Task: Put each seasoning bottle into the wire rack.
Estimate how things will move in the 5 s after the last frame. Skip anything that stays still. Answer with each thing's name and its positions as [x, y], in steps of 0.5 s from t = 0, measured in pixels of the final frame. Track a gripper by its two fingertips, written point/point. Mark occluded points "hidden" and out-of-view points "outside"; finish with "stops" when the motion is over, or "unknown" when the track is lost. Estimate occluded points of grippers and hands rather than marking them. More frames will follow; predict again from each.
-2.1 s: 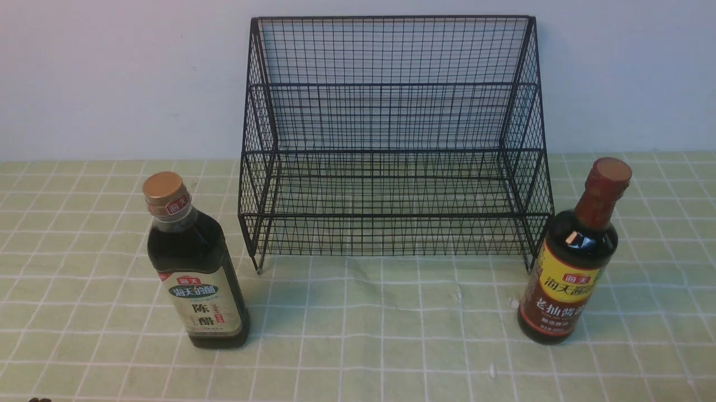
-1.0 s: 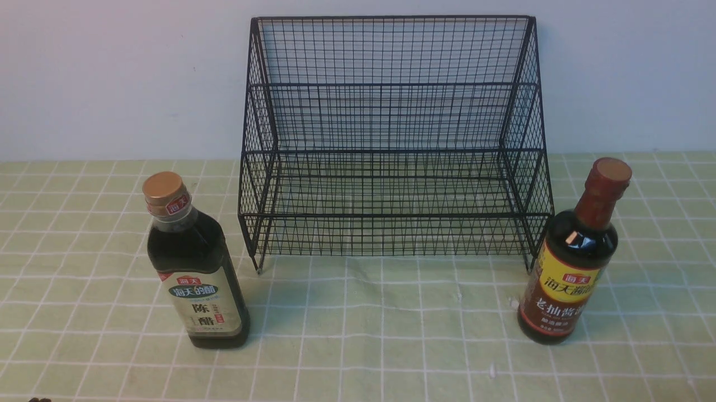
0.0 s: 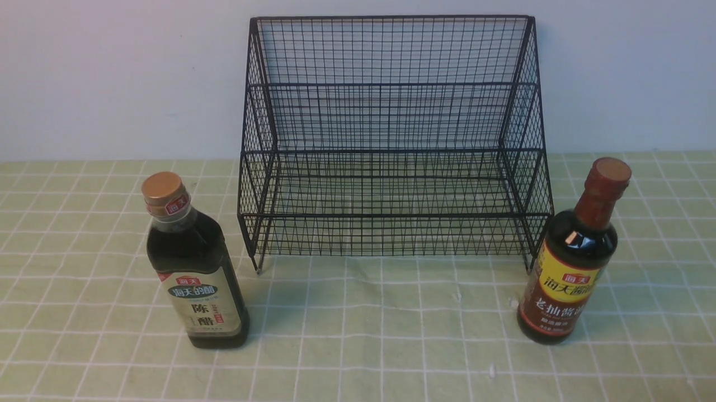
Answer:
vinegar bottle with beige label: [196, 266] [196, 266] [196, 266] [196, 266] [196, 266] [147, 169] [166, 44] [256, 55] [283, 44] [300, 87] [308, 119]
left gripper: outside [85, 98]/[153, 113] [131, 122]/[195, 140] [173, 150]/[224, 167] [190, 171]/[226, 182] [128, 41]/[174, 54] outside outside outside [331, 0]/[350, 9] [351, 35]/[360, 58]

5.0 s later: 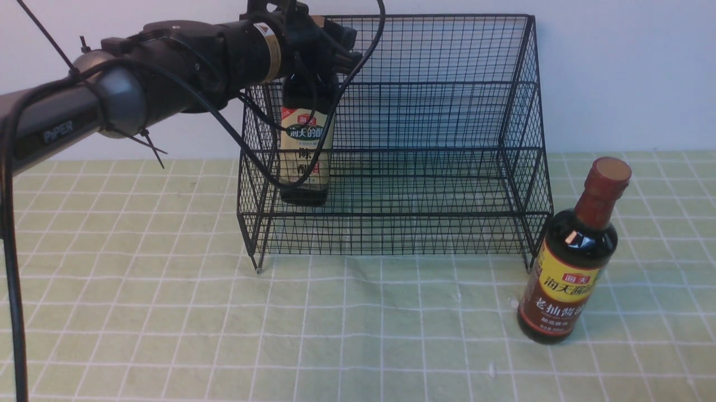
left gripper: [351, 35]/[360, 58] [351, 31]/[360, 54] [356, 16]/[360, 41] outside outside outside outside outside outside [10, 380]/[27, 381] [25, 395]/[40, 396]

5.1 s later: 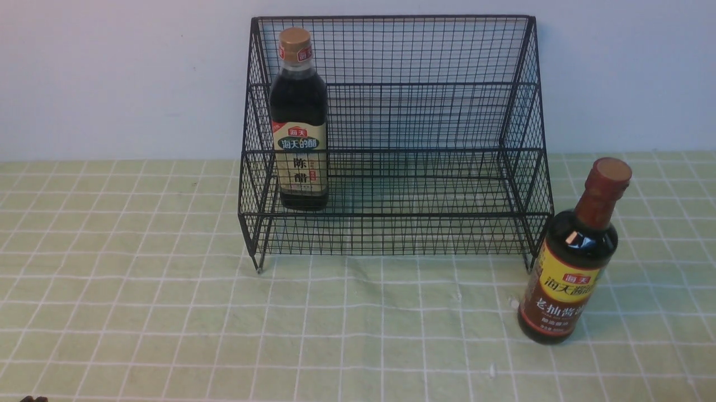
soy sauce bottle with yellow and red label: [573, 258] [573, 258] [573, 258] [573, 258] [573, 258] [573, 258] [573, 259] [572, 260] [584, 253] [620, 169] [584, 57]
right gripper: outside outside outside outside [677, 145]/[715, 132] [608, 150]/[662, 129] [563, 165]/[620, 141] [565, 185]/[609, 164] [578, 187]/[613, 167] [609, 144]/[649, 121] outside

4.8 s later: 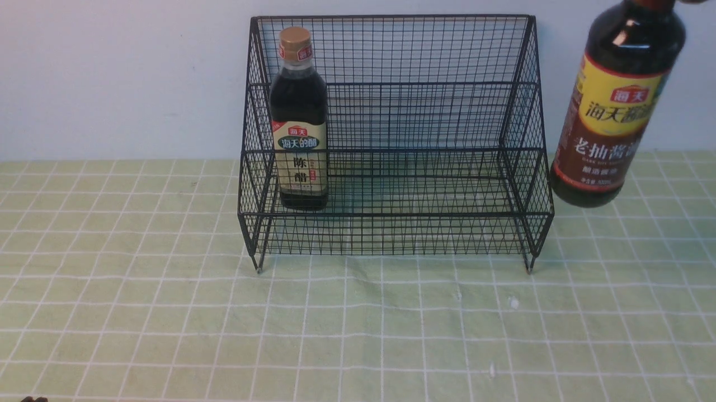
soy sauce bottle with yellow and red label: [619, 80] [531, 22] [489, 87] [479, 122] stops

